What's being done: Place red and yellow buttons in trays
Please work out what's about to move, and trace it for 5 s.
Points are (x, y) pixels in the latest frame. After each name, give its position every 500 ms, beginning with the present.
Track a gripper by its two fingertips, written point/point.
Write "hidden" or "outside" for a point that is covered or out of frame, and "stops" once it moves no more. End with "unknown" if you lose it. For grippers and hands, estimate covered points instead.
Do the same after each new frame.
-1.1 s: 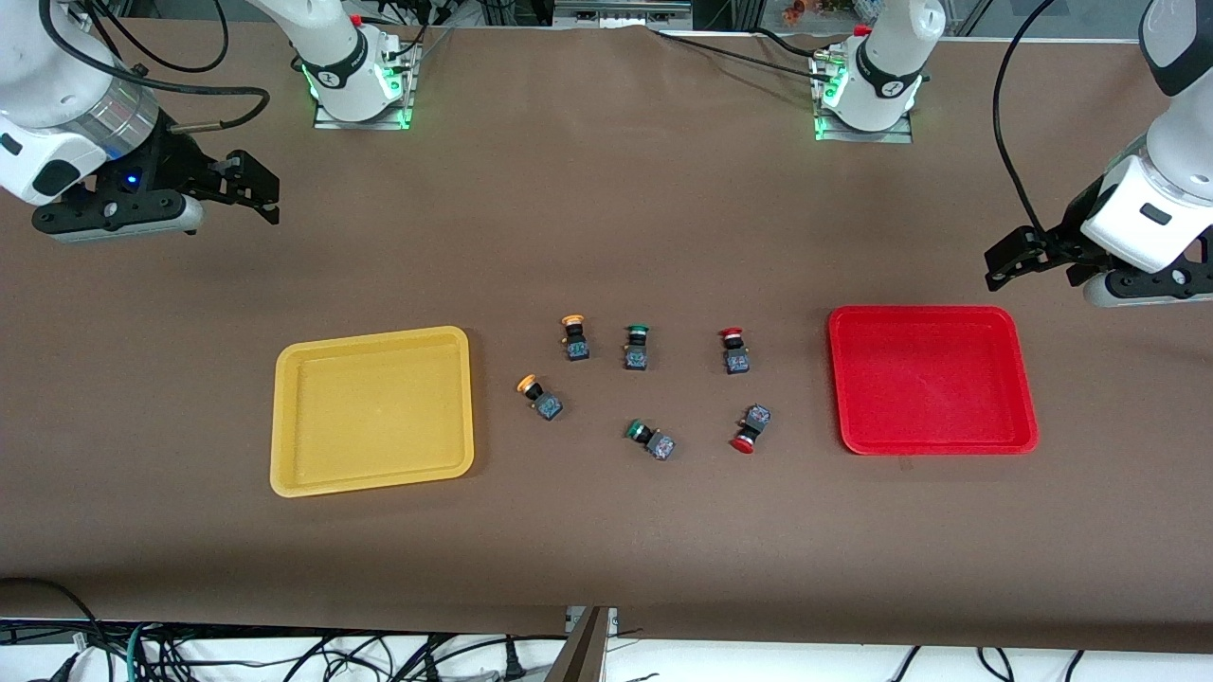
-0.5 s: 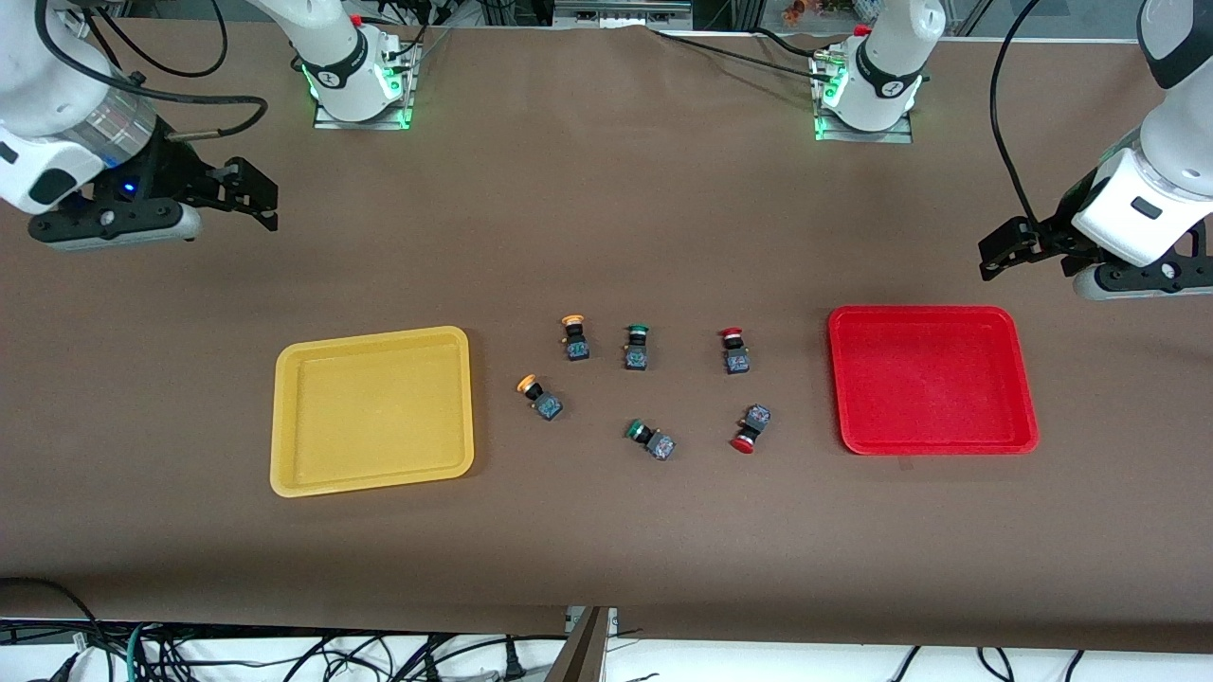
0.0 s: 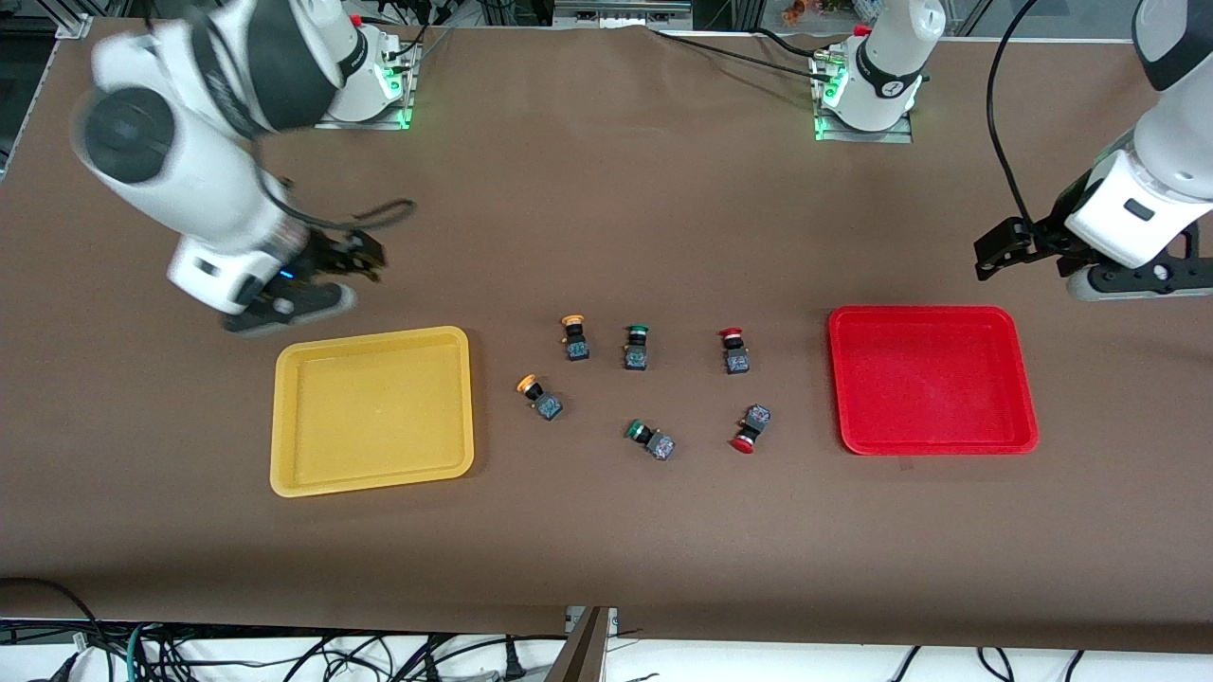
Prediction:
yellow push button: (540, 396) (540, 396) (540, 396) (498, 396) (420, 396) (356, 400) (347, 418) stops
yellow push button: (574, 337) (574, 337) (574, 337) (574, 337) (574, 337) (574, 337) (574, 337) (574, 337) (574, 337) (546, 347) (438, 386)
red push button: (734, 350) hidden hidden hidden hidden hidden (887, 375) hidden hidden (887, 375) (887, 375)
robot's left gripper: (980, 274)/(1054, 270) (869, 314)/(935, 318) (739, 377)/(790, 378) (703, 361)/(750, 358) (721, 359)/(742, 358) (841, 376)/(865, 382) (879, 372)/(906, 383) (822, 387)/(876, 406) (726, 397)/(774, 414) (727, 414)/(774, 437) (733, 426)/(758, 438)
robot's right gripper: (306, 294)/(372, 277) (477, 372)/(525, 348) (508, 397)/(551, 374) (527, 398)/(546, 388) (445, 408)/(462, 397) (333, 423)/(358, 407) (380, 399)/(427, 376) (519, 353)/(568, 345) (558, 343)/(602, 340) (537, 351)/(559, 348) (418, 394)/(441, 385)

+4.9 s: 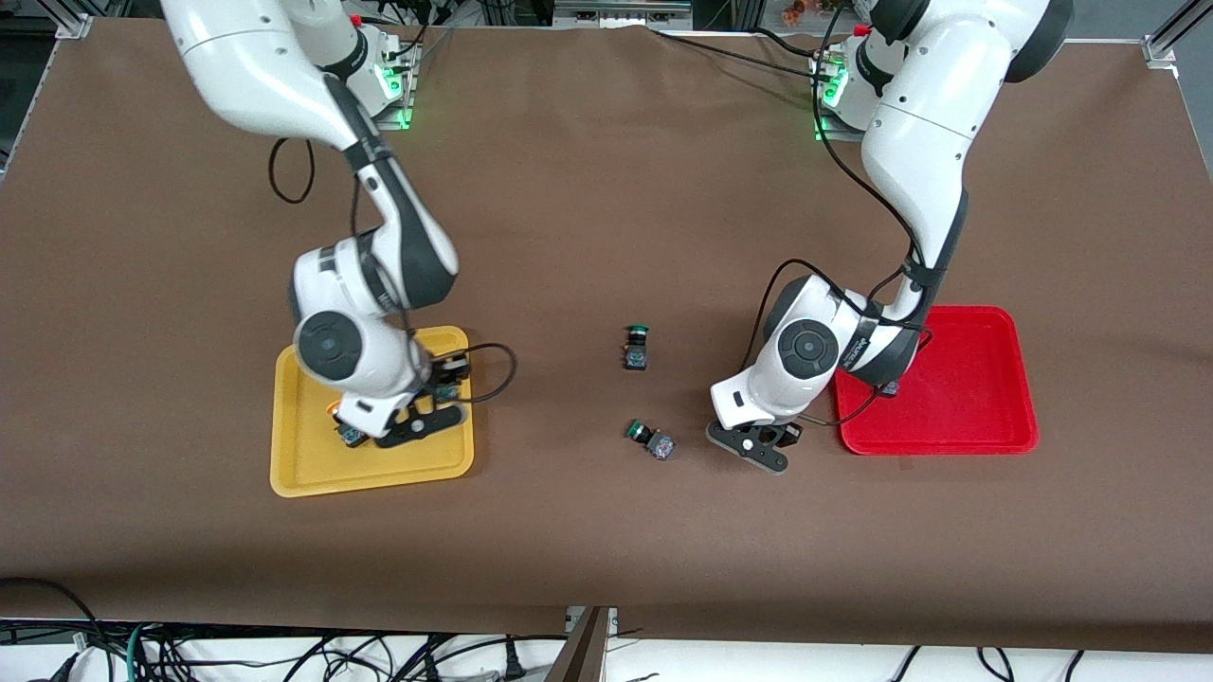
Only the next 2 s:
yellow push button: (442, 383) (417, 400) stops
robot's left gripper: (730, 424)/(760, 439) (749, 431)/(770, 441) (894, 398)/(918, 410) (928, 390)/(954, 402) (951, 379)/(1018, 405)
robot's right gripper: (430, 389)/(453, 381) (400, 401)/(440, 388) (354, 395)/(413, 380) (279, 316)/(346, 302) (241, 263)/(310, 251)

